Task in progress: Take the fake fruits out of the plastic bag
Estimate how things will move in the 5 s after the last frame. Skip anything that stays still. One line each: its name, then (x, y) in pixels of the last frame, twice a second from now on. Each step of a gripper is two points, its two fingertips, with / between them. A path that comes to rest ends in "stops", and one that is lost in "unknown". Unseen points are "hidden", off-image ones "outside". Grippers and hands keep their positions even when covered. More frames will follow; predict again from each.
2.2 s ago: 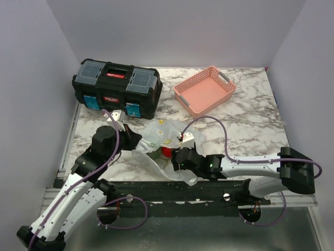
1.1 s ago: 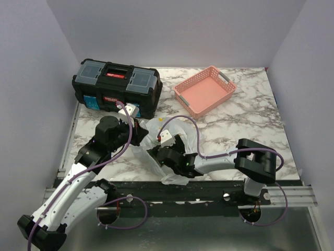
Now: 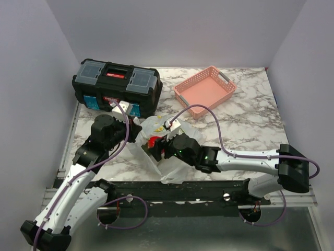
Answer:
white plastic bag with lemon print: (166, 147) (164, 147) (165, 147) (165, 146) (165, 146) (165, 146) (164, 146) (163, 146) (163, 146) (165, 143) (166, 139)
red apple: (155, 143) (153, 130) hidden hidden (192, 103) (193, 103) (195, 100) (192, 99) stops
robot's left gripper: (141, 126)/(142, 126) (139, 125)/(139, 125) (139, 125)/(139, 125) (138, 126)/(139, 126) (139, 127)/(139, 127) (137, 126)/(138, 126) (140, 119)/(141, 119) (143, 123)/(143, 123) stops
robot's right gripper: (149, 149)/(161, 141) (148, 135)/(161, 128) (182, 99)/(196, 99) (188, 98)/(201, 97) (188, 100)/(202, 99) (188, 101)/(205, 101) (174, 123)/(188, 118) (158, 149)/(162, 145) (164, 143)/(172, 138) (168, 136)/(181, 131) (165, 137)/(181, 128)

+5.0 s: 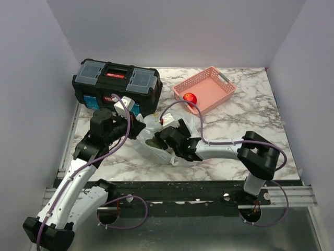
white plastic bag with lemon print: (166, 139) (164, 137) (163, 137) (163, 137) (164, 136) (161, 133) (163, 140) (164, 145) (163, 147) stops
bunch of dark red grapes: hidden hidden hidden hidden hidden hidden (166, 136) (167, 141) (168, 144) (168, 149) (165, 139)
round green melon: (150, 143) (150, 142) (149, 141) (149, 141) (149, 141) (148, 140) (150, 144) (151, 148) stops
robot's right gripper: (165, 137)/(181, 129) (167, 138)/(174, 134) (167, 130)/(167, 130) (162, 135)/(167, 133) (158, 138)/(170, 126) (153, 131)/(165, 120) (162, 131)/(163, 130) (169, 144)/(169, 144) (165, 138)/(165, 138) (169, 146)/(169, 146) (166, 136)/(167, 136)

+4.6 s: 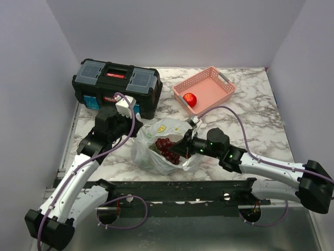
bunch of dark red grapes: (168, 150) (165, 137) (180, 119) (189, 108) (198, 104) (192, 91) (195, 100) (197, 108) (201, 107) stops
robot's right gripper: (169, 148)/(169, 148) (168, 132)/(168, 132) (181, 106)/(181, 106) (193, 100)/(193, 100) (199, 93)/(199, 94) (196, 84)/(197, 85) (196, 98)/(198, 98) (196, 100)/(201, 101) (194, 101)/(206, 102) (189, 111)/(199, 113) (168, 124)/(177, 121)

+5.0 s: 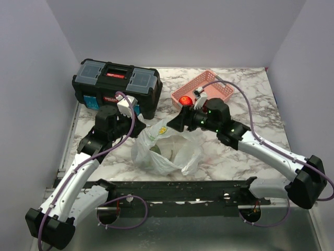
white plastic bag with lemon print: (166, 146) (164, 151) (167, 152) (172, 150) (173, 150) (172, 148) (173, 152) (174, 158) (172, 148) (170, 140) (168, 144)
round green melon: (151, 151) (153, 155) (157, 156) (164, 153) (163, 155) hidden hidden (171, 161) hidden hidden hidden
robot's left gripper: (145, 124)/(146, 124) (131, 141)/(132, 141) (136, 149)/(136, 149) (145, 148)/(146, 148) (139, 155)/(139, 154) (138, 157)/(138, 157) (139, 157)/(139, 157) (136, 148)/(137, 148) (143, 118)/(144, 118) (152, 116)/(152, 116) (142, 151)/(142, 151)
robot's right gripper: (167, 124)/(177, 122) (151, 169)/(159, 162) (155, 174)/(164, 167) (159, 164)/(168, 159) (153, 176)/(156, 174) (153, 160)/(162, 152) (149, 146)/(155, 142) (165, 151)/(174, 148) (159, 140)/(175, 133) (161, 145)/(174, 139) (160, 166)/(170, 160)

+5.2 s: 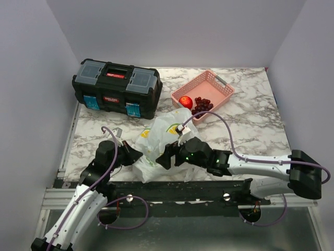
white plastic bag with lemon print: (166, 146) (167, 145) (169, 145) (170, 144) (169, 146) (168, 151) (170, 155) (176, 154) (175, 156) (167, 156) (164, 162)
round green melon: hidden hidden hidden hidden hidden hidden hidden (163, 157) (161, 158) (159, 156) (155, 159)
robot's left gripper: (142, 153)/(142, 153) (147, 153)/(147, 153) (147, 153)/(147, 153) (147, 151)/(147, 151) (146, 127)/(146, 127) (155, 123)/(156, 123) (150, 140)/(150, 140) (143, 133)/(143, 133) (141, 129)/(141, 129) (142, 120)/(143, 120) (144, 115)/(144, 115)
robot's right gripper: (156, 159)/(168, 152) (155, 160)/(162, 153) (170, 163)/(176, 157) (173, 156)/(179, 152) (163, 151)/(172, 145) (163, 149)/(174, 143) (171, 166)/(183, 157) (171, 159)/(183, 149) (170, 172)/(178, 160) (161, 166)/(168, 165) (161, 181)/(161, 179)

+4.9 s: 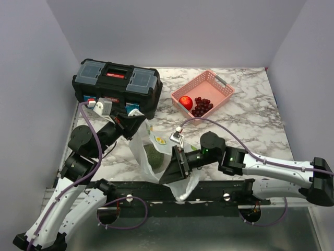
white plastic bag with lemon print: (163, 158) (168, 171) (157, 156) (158, 136) (160, 135) (162, 135) (162, 136) (162, 137) (161, 138) (159, 141) (158, 142)
round green melon: (153, 156) (158, 168) (150, 160) hidden hidden hidden hidden hidden hidden hidden hidden
robot's left gripper: (145, 115)/(145, 115) (143, 117)/(143, 117) (148, 99)/(149, 99) (160, 92)/(161, 92) (156, 103)/(157, 103) (153, 104)/(153, 104) (149, 104)/(149, 104) (149, 103)/(149, 104) (149, 103)/(149, 104) (152, 104)/(153, 104) (154, 108)/(154, 108)
robot's right gripper: (160, 183)/(164, 183) (153, 171)/(150, 164) (158, 142)/(167, 134) (161, 137)/(171, 129) (169, 135)/(178, 131) (175, 142)/(177, 141) (169, 146)/(179, 141) (173, 141)/(176, 139) (168, 143)/(172, 140) (161, 157)/(173, 146) (169, 156)/(172, 153)

